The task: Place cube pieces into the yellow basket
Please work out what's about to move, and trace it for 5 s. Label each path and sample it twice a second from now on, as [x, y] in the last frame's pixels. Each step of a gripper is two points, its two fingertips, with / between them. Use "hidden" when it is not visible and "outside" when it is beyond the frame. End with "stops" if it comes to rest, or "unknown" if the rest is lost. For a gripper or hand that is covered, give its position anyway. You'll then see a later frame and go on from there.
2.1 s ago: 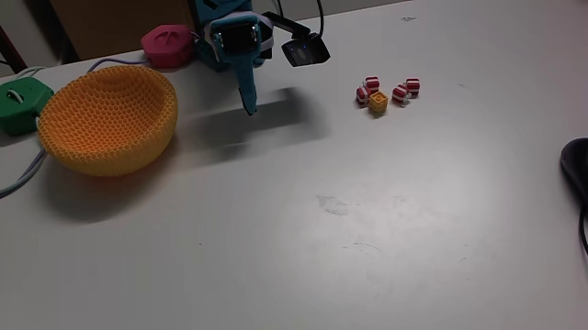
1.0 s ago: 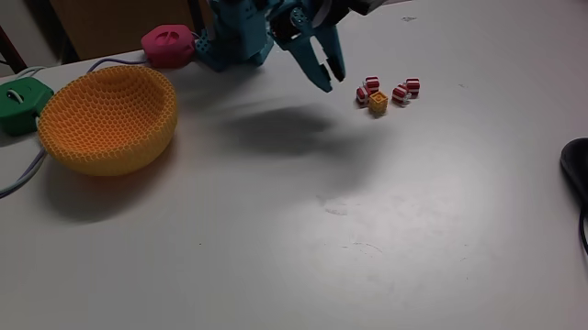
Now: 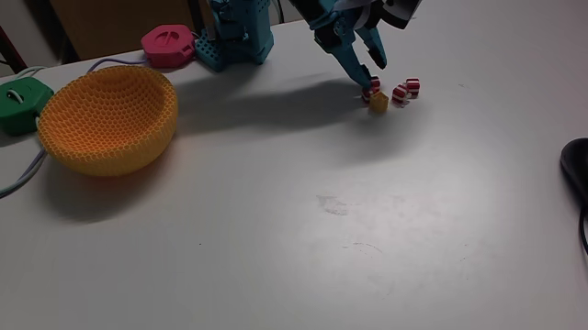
yellow cube: [379, 103] [379, 103] [379, 103] [379, 103] [380, 103] [386, 102] [392, 106] [408, 108] [445, 115] [481, 122] [481, 122]
teal robot gripper: [370, 88]/[383, 69] [369, 86]/[382, 66] [367, 89]/[382, 69] [364, 103]/[380, 79] [370, 111]/[383, 93] [377, 107]/[386, 95] [384, 110]/[397, 93] [390, 114]/[403, 96] [389, 113]/[403, 97] [389, 112]/[402, 97] [364, 102]/[383, 79]

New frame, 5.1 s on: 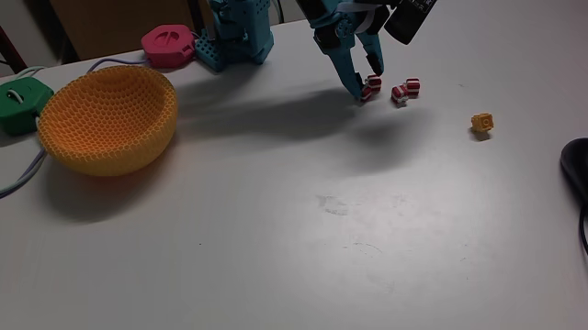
red and white striped cube: [365, 93] [362, 94] [360, 96] [357, 97] [364, 97] [371, 97] [376, 101] [376, 114] stops
red and white striped cube: [373, 83] [372, 86] [371, 88] [369, 91] [367, 81] [365, 70] [364, 62] hidden hidden hidden hidden
teal robot gripper: [359, 100]/[379, 75] [357, 99]/[380, 75] [356, 99]/[381, 75] [354, 98]/[382, 74] [358, 99]/[382, 79] [363, 101]/[381, 83] [367, 100]/[379, 87] [363, 101]/[374, 90] [361, 113]/[379, 92] [364, 121]/[383, 99] [364, 128]/[382, 107]

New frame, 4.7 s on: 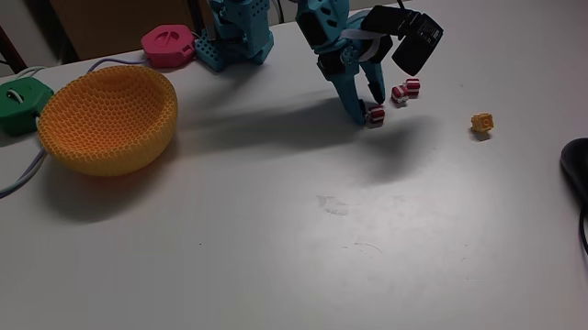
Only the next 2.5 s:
red and white striped cube: [376, 114] [376, 115] [367, 115] [116, 111] [123, 136] [122, 133]
teal robot gripper: [362, 126]/[381, 104] [365, 130]/[383, 109] [360, 126]/[373, 112] [102, 113]/[127, 118] [70, 98]/[123, 104] [222, 106]/[260, 96]

